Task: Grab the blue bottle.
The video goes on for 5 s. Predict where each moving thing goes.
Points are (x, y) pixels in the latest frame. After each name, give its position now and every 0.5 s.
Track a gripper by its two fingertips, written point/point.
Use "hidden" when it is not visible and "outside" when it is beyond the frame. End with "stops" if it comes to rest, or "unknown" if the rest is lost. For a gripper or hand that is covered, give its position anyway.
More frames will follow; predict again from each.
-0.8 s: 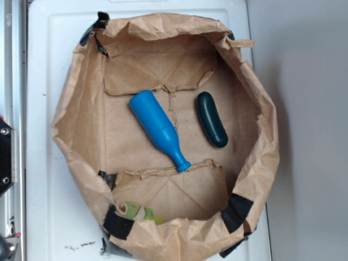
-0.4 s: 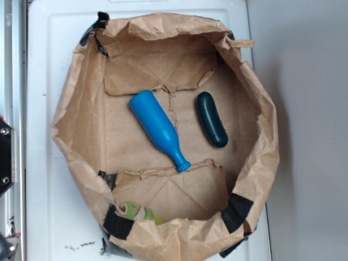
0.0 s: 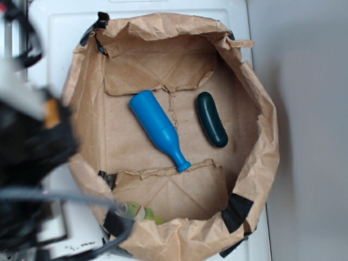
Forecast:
blue plastic bottle: (157, 128) (157, 128) (157, 128) (157, 128) (157, 128) (157, 128) (157, 128) (157, 128) (161, 128) (165, 117) (166, 105)
black robot gripper: (14, 169)/(57, 160) (92, 109)/(141, 102) (120, 95)/(169, 94) (159, 84)/(206, 92) (208, 75)/(249, 92) (128, 76)/(168, 97) (139, 97)/(177, 117) (140, 115)/(175, 135) (157, 129)/(182, 138) (167, 125)/(186, 125) (170, 115)/(186, 111)

